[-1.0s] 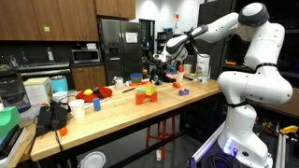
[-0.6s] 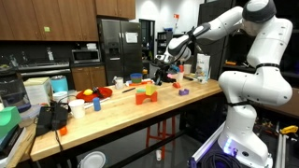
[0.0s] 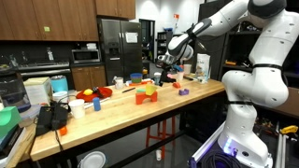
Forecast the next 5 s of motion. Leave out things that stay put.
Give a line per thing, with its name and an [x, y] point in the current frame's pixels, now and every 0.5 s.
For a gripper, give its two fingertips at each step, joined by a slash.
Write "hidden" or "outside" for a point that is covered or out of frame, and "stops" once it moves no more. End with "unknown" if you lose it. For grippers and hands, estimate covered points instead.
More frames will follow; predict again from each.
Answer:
gripper: [160, 84]/[160, 86] [164, 85]/[162, 87] [167, 85]/[164, 88] [165, 81]/[163, 85] [162, 76]/[163, 82] [158, 75]/[161, 83] [157, 79]/[162, 88] [157, 80]/[163, 88] [161, 79]/[165, 86] [166, 81]/[167, 87] [168, 84]/[165, 89]

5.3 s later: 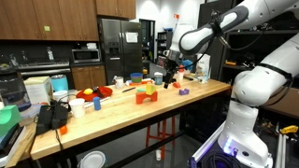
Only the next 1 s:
gripper: [168, 84]/[165, 89] [177, 86]/[169, 89] [180, 88]/[170, 90]

